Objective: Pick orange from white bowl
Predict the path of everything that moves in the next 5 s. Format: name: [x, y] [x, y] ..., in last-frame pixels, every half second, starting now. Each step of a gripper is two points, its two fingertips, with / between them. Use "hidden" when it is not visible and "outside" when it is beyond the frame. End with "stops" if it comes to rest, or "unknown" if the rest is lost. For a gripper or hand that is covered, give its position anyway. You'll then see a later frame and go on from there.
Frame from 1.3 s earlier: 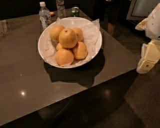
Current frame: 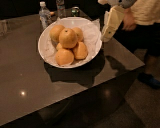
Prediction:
robot gripper with cream fingers: [104, 40]/[99, 2] [100, 39]/[96, 1] [89, 40]/[86, 5] [83, 43]/[80, 11] [74, 46]/[72, 17] [72, 47]/[68, 20] [71, 49]/[67, 23] [69, 51]/[66, 25] [67, 51]/[64, 28] [65, 48]/[63, 31] [65, 48]/[63, 32]

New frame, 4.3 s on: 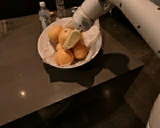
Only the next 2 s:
large orange with green stem spot: [68, 38] [68, 38] [67, 38] [67, 36] [72, 32]
robot gripper with cream fingers: [65, 48]/[63, 31] [65, 48]/[63, 32] [64, 47]/[62, 31] [65, 47]/[63, 28] [71, 46]/[68, 21]

